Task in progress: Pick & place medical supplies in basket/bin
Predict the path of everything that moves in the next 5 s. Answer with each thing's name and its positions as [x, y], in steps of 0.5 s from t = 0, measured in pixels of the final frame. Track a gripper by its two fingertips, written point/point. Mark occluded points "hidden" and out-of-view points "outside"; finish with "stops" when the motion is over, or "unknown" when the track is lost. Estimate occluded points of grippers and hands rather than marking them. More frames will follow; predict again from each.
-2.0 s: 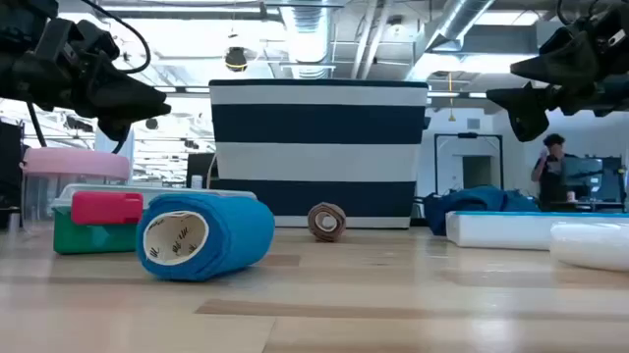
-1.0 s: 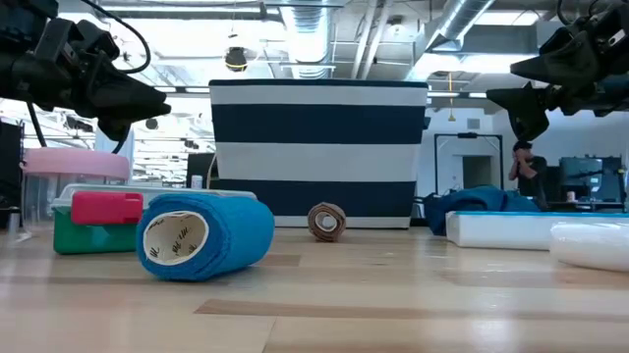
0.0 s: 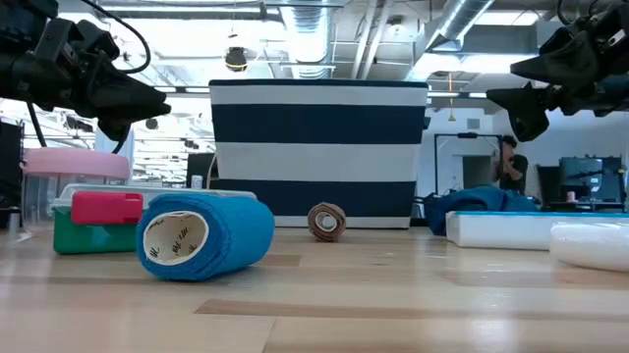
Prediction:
robot's left gripper: [169, 111]/[165, 102] [169, 111]/[165, 102] [169, 110]/[165, 102] [169, 110]/[165, 101] [172, 116]/[173, 105] [172, 118]/[174, 108] [171, 115]/[170, 103] [172, 116]/[171, 105] [172, 115]/[173, 109] [172, 111]/[174, 105] [175, 90]/[176, 83]

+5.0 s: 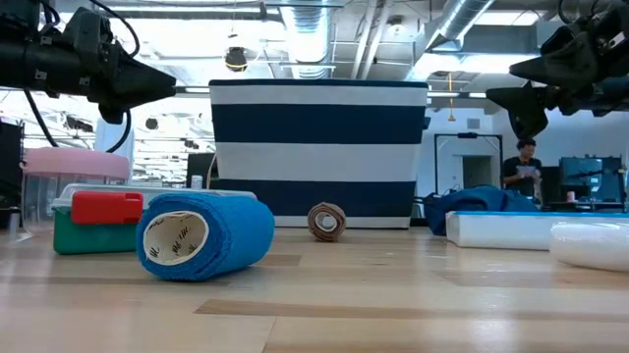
clear container with pink lid: [77, 191] [77, 191] [77, 191] [77, 191] [77, 191] [77, 191] [77, 191] [77, 191] [77, 191] [77, 190] [97, 190]
robot's left gripper: [175, 90]/[176, 83] [176, 87]/[175, 79] [172, 59]/[170, 50] [158, 51]/[157, 41] [133, 51]/[135, 40] outside outside outside outside [23, 222]/[14, 227] [46, 210]/[46, 210]
robot's right gripper: [509, 70]/[488, 92] outside/[514, 2] outside outside/[505, 20] [513, 37]/[490, 58] [522, 35]/[495, 55] [524, 23]/[496, 45] [524, 22]/[497, 41] [525, 17]/[498, 36] stops

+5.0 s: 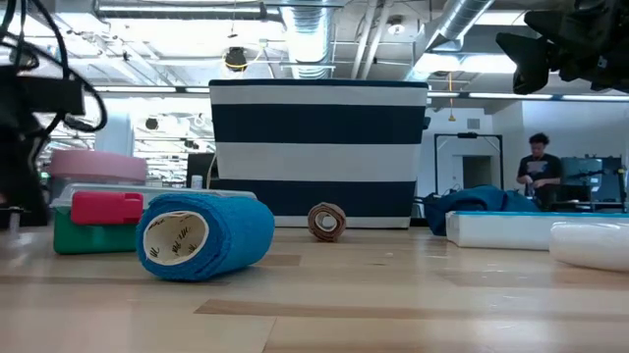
clear container with pink lid: [97, 190] [113, 148] hidden hidden hidden hidden hidden hidden hidden hidden hidden
robot's left gripper: [46, 210]/[46, 210] [162, 79]/[162, 79] outside outside [318, 102]/[318, 102] [316, 140]/[316, 140] [317, 143]/[319, 142] [309, 100]/[313, 98] [281, 42]/[282, 36] [250, 0]/outside [186, 10]/[185, 4]
robot's right gripper: [525, 17]/[498, 36] [527, 8]/[500, 27] [529, 2]/[502, 22] outside/[504, 15] outside/[503, 17] [527, 0]/[501, 20] outside/[501, 20] outside/[502, 20] outside/[502, 19] [523, 5]/[498, 27] outside/[454, 7]

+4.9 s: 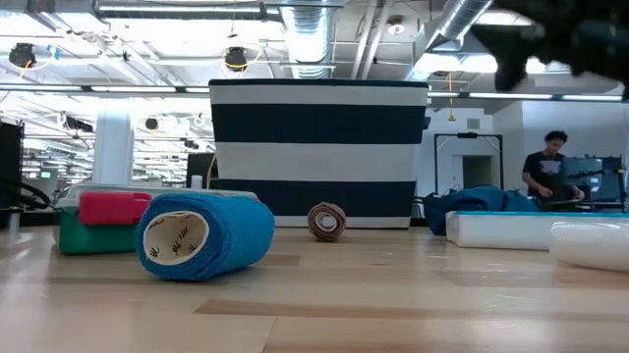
white gauze roll: [592, 246] [592, 246] [592, 246] [592, 246] [592, 246] [592, 246] [592, 245] [565, 225] [424, 126] [284, 26] hidden
robot's left gripper: outside [172, 61]/[168, 56] [172, 62]/[169, 56] [181, 50]/[179, 41] stops
robot's right gripper: outside/[469, 20] [322, 4]/[327, 16] [379, 28]/[385, 53] [569, 92]/[559, 125] [596, 172]/[589, 187] [624, 220]/[621, 222] [622, 264]/[626, 263] [593, 260]/[595, 261] [304, 102]/[309, 109] [274, 20]/[277, 23] [343, 124]/[346, 124]

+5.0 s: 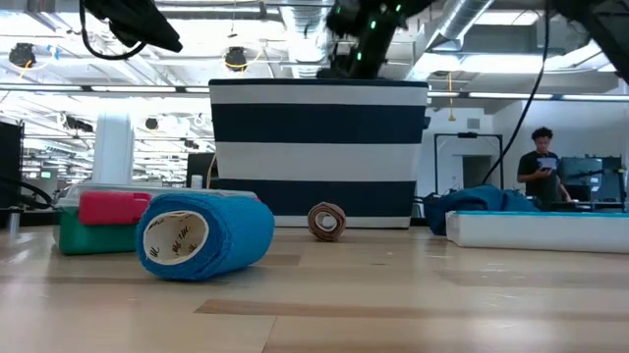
brown bandage roll: [326, 222] [326, 222] [326, 222] [326, 222] [326, 222] [327, 222] [332, 221] [333, 220] [322, 214] [297, 96] [323, 44]
robot's left gripper: [181, 49]/[178, 42] [181, 49]/[179, 41] [181, 49]/[179, 41] [180, 49]/[178, 40] [176, 49]/[174, 37] [176, 49]/[174, 37] [175, 50]/[173, 39] [173, 54]/[171, 43] stops
robot's right gripper: [343, 124]/[346, 124] [329, 158]/[338, 159] [313, 89]/[323, 93] [342, 29]/[351, 42] [342, 81]/[365, 95] [322, 153]/[348, 167] [310, 183]/[338, 199] [319, 225]/[349, 236] [315, 230]/[337, 237] [272, 125]/[280, 133] [323, 14]/[329, 19]

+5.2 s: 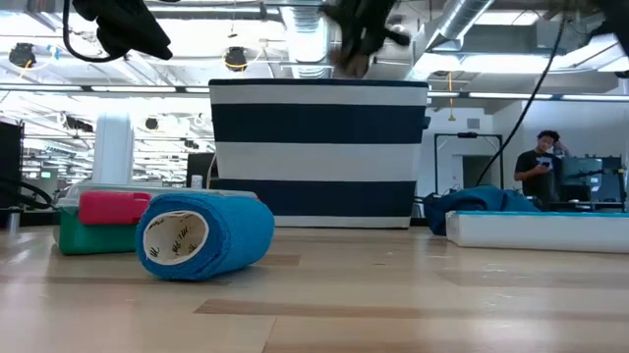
blue bandage roll: [205, 236] [205, 236] [205, 236] [205, 236] [205, 236] [205, 236] [204, 236] [201, 236] [199, 214] [199, 110] [199, 6]
robot's left gripper: [171, 57]/[169, 47] [170, 58]/[168, 49] [171, 59]/[168, 50] [170, 59]/[168, 50] [170, 59]/[168, 50] [169, 59]/[167, 50] [169, 59]/[167, 50] [165, 65]/[162, 57] stops
robot's right gripper: [341, 75]/[348, 77] [319, 151]/[332, 153] [307, 72]/[322, 82] outside outside outside outside [216, 169]/[170, 151] [221, 264]/[171, 233] [193, 233]/[166, 220] outside

